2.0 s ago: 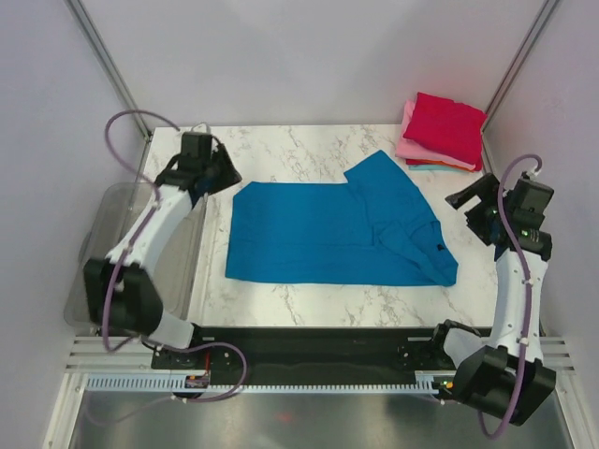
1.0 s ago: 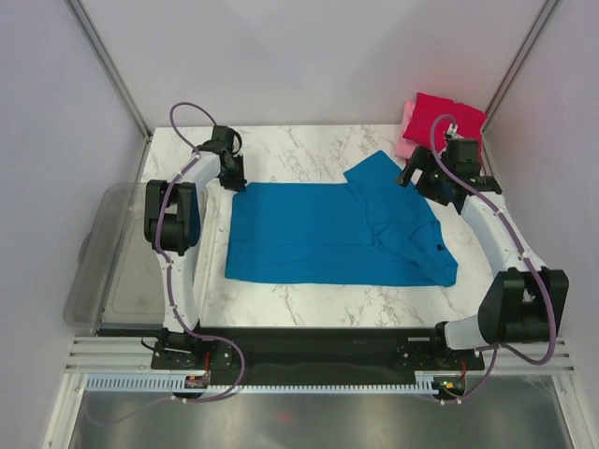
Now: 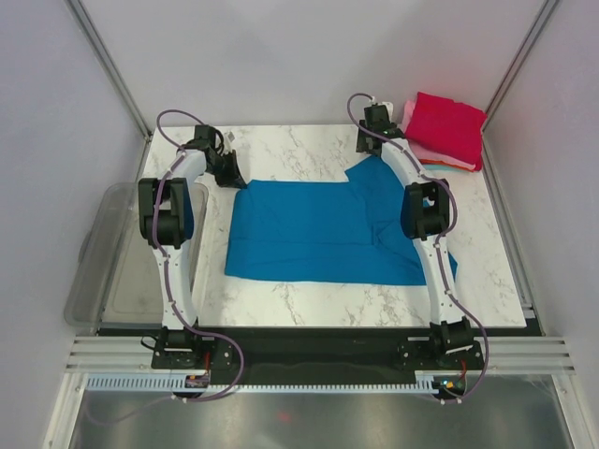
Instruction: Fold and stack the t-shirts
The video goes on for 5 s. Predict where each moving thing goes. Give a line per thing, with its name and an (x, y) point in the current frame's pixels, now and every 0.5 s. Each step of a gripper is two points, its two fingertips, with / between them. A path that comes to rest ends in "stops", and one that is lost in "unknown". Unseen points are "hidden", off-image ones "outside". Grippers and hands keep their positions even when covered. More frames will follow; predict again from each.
blue t-shirt: (340, 228) (340, 228) (340, 228) (340, 226) (341, 230) (342, 232) (342, 232) (342, 232) (342, 231) (342, 233) (340, 242)
robot's left gripper: (246, 188)/(246, 188) (246, 188)/(246, 188) (246, 187)/(246, 187) (239, 182)/(239, 182) (237, 195)/(237, 195) (242, 202)/(242, 202) (244, 203)/(244, 203) (243, 202)/(243, 202) (243, 202)/(243, 202) (241, 202)/(241, 202) (238, 214)/(238, 214)
robot's right gripper: (366, 149)/(385, 150) (376, 150)/(376, 151) (375, 155)/(375, 155) (386, 141)/(386, 141) (405, 169)/(405, 169) (359, 147)/(383, 151) (367, 153)/(388, 156) (376, 155)/(377, 156) (382, 163)/(382, 163) (397, 169)/(397, 169) (409, 197)/(409, 197)

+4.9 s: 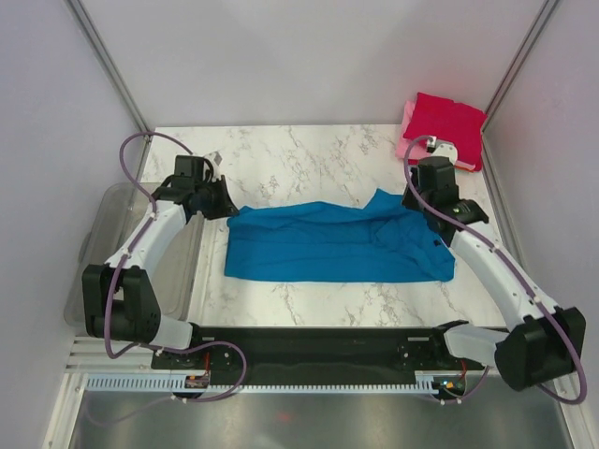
blue t-shirt: (341, 241) (339, 248) (337, 249) (337, 250) (337, 251) (319, 235) (296, 228) (298, 216) stops
robot's left gripper: (238, 212)/(238, 212) (237, 222)/(237, 222) (231, 232)/(244, 232) (228, 221)/(249, 221) (249, 246)/(266, 248) (259, 264)/(276, 263) (281, 309)/(296, 308) (278, 317)/(296, 319) (256, 268)/(277, 265) (248, 298)/(266, 295) (253, 289)/(273, 285)
robot's right gripper: (408, 193)/(408, 193) (411, 243)/(411, 243) (415, 266)/(420, 271) (411, 251)/(427, 266) (392, 246)/(412, 260) (352, 206)/(371, 215) (300, 160)/(317, 166) (300, 144)/(316, 152) (322, 140)/(342, 146) (331, 294)/(352, 296) (319, 295)/(336, 297)

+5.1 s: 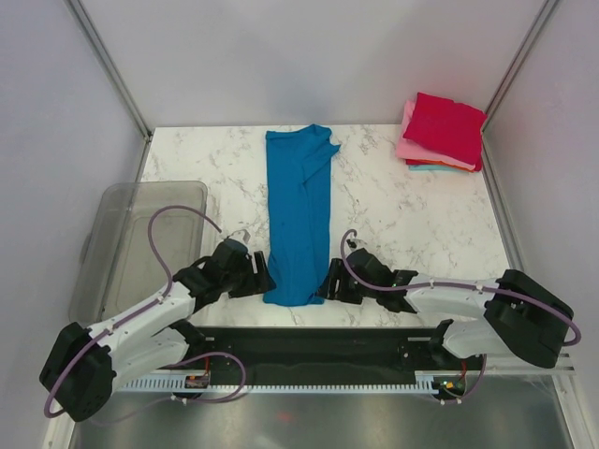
blue t-shirt: (299, 214) (300, 215) (304, 216) (309, 222) (310, 223) (306, 225) (303, 217) (303, 199) stops
robot's left gripper: (253, 289)/(274, 285) (270, 290)/(293, 289) (274, 298)/(276, 298) (264, 310)/(285, 309) (293, 310)/(294, 310) (281, 304)/(281, 304) (266, 272)/(266, 272) (273, 214)/(273, 214) (275, 200)/(275, 200) (261, 194)/(281, 191) (253, 188)/(276, 183)
robot's right gripper: (317, 293)/(334, 296) (328, 296)/(328, 296) (341, 292)/(341, 292) (352, 299)/(352, 299) (351, 302)/(351, 302) (335, 306)/(335, 306) (334, 259)/(334, 259) (336, 209)/(336, 209) (334, 195)/(334, 195) (320, 176)/(335, 179) (340, 189)/(361, 194)

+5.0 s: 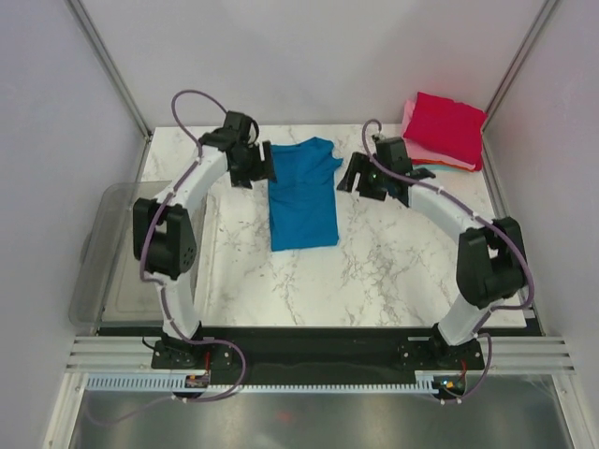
blue t-shirt: (303, 195) (303, 195) (303, 195) (304, 200) (306, 229) (306, 243) (304, 241) (303, 237) (303, 233) (303, 232) (298, 238)
robot's left gripper: (253, 188)/(276, 183) (257, 258)/(276, 251) (268, 249)/(280, 243) (278, 245)/(278, 245) (288, 275)/(288, 275) (274, 264)/(274, 264) (262, 239)/(262, 239) (259, 215)/(259, 215) (239, 209)/(257, 203) (248, 225)/(265, 220) (249, 232)/(266, 227)
robot's right gripper: (340, 189)/(361, 195) (330, 238)/(347, 244) (333, 239)/(337, 240) (339, 243)/(339, 243) (351, 261)/(351, 261) (355, 250)/(355, 250) (341, 222)/(341, 222) (333, 202)/(333, 202) (333, 191)/(357, 197) (341, 225)/(358, 232) (318, 249)/(340, 252)

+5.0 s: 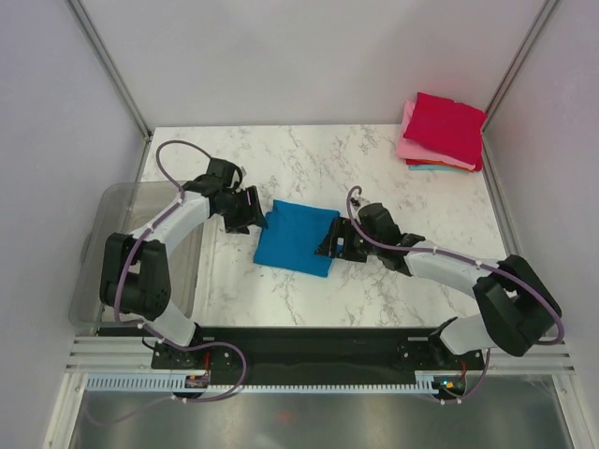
blue t-shirt: (298, 238) (298, 238) (291, 240) (294, 245) (359, 177) (404, 135) (422, 109) (433, 115) (440, 126) stops
robot's left gripper: (250, 231)/(267, 226) (245, 248)/(262, 245) (248, 247)/(265, 245) (248, 243)/(264, 241) (242, 251)/(259, 252) stops
robot's right gripper: (317, 252)/(337, 255) (335, 230)/(360, 237) (312, 224)/(324, 228) (325, 228)/(325, 228) (368, 155)/(368, 155) (412, 114)/(412, 114) (432, 82)/(432, 82) (451, 82)/(451, 82) (469, 113)/(469, 113) (470, 111)/(491, 120) (491, 96)/(509, 114)

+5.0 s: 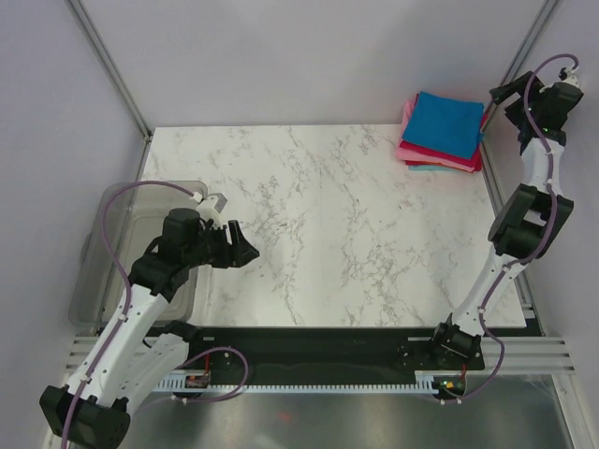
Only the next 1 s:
robot's right gripper: (495, 92)/(513, 110) (406, 134)/(429, 143) (336, 253)/(360, 256)

